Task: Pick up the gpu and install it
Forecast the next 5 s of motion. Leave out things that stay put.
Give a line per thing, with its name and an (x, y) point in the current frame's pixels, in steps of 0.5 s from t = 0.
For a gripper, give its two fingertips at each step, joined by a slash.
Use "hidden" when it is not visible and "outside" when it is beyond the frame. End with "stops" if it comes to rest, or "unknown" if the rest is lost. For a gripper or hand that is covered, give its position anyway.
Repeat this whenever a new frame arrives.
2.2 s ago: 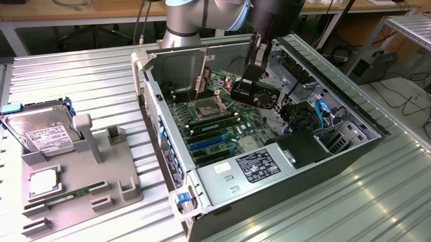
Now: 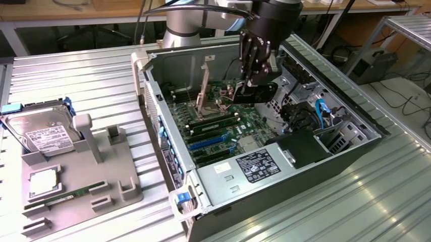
black and green graphics card: (239, 95) (239, 95) (239, 95) (239, 95) (237, 97) (235, 100) (229, 105) (226, 108) (224, 110) (220, 116) (216, 121)
gripper: (244, 86)/(247, 92) (244, 86)/(247, 92) (244, 86)/(247, 92) (244, 86)/(247, 92) (242, 88)/(245, 94) (239, 91)/(242, 97) (234, 96)/(237, 102) (230, 100)/(233, 106) (229, 101)/(232, 107) (227, 106)/(230, 111) (220, 113)/(223, 118)

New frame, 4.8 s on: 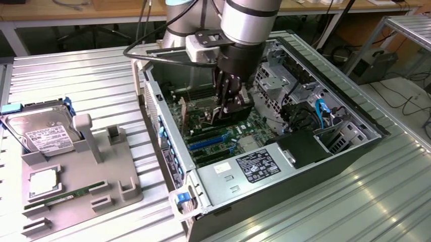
black and green graphics card: (218, 119) (215, 124) (212, 129) (209, 135) stops
gripper: (221, 110)/(225, 116) (213, 123)/(216, 129) (210, 127)/(213, 132) (209, 131)/(212, 136) (208, 132)/(211, 137) (208, 132)/(211, 138) (208, 132)/(211, 138) (208, 132)/(211, 138) (207, 129)/(212, 139) (208, 122)/(214, 132) (209, 123)/(212, 128)

